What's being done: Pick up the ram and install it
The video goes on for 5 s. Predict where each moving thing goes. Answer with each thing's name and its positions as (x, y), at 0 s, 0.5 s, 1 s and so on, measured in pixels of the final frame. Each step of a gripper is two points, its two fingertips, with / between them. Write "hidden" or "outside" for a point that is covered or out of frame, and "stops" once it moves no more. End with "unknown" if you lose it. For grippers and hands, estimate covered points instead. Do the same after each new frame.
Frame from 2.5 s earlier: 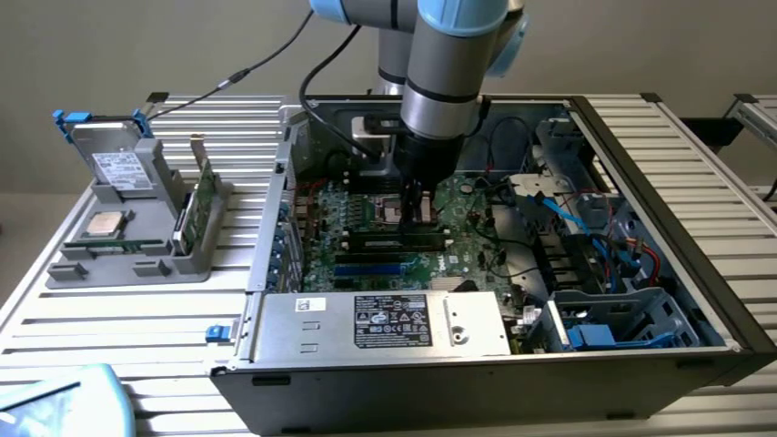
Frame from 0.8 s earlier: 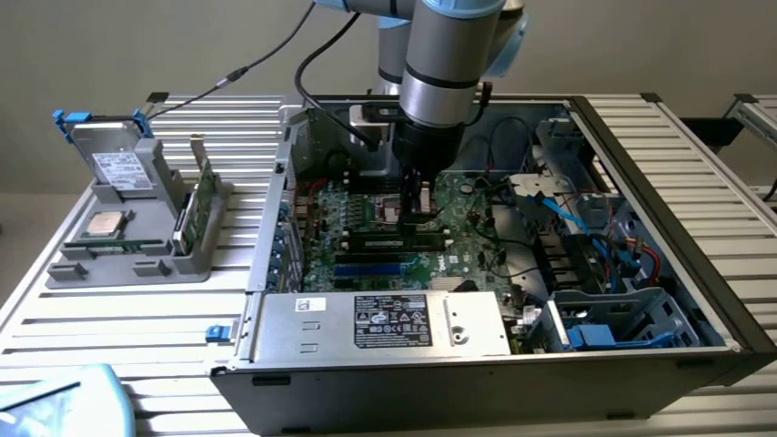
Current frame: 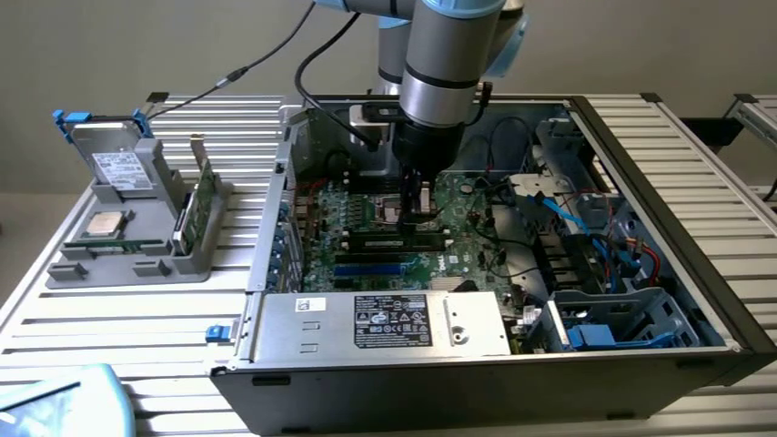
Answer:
gripper: (405, 230)/(405, 230) (405, 230)/(405, 230) (405, 230)/(405, 230) (408, 230)/(408, 230) (415, 230)/(415, 230) (423, 230)/(423, 230) stops

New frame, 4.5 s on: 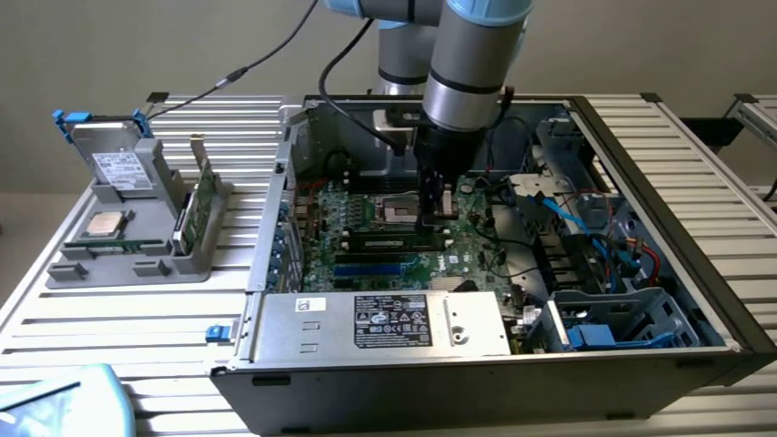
gripper: (423, 231)/(423, 231) (423, 233)/(423, 233) (423, 234)/(423, 234) (423, 235)/(423, 235) (423, 235)/(423, 235) (423, 233)/(423, 233) (419, 232)/(419, 232) (409, 232)/(409, 232) (398, 232)/(398, 232) (390, 232)/(390, 232) (386, 232)/(386, 233)

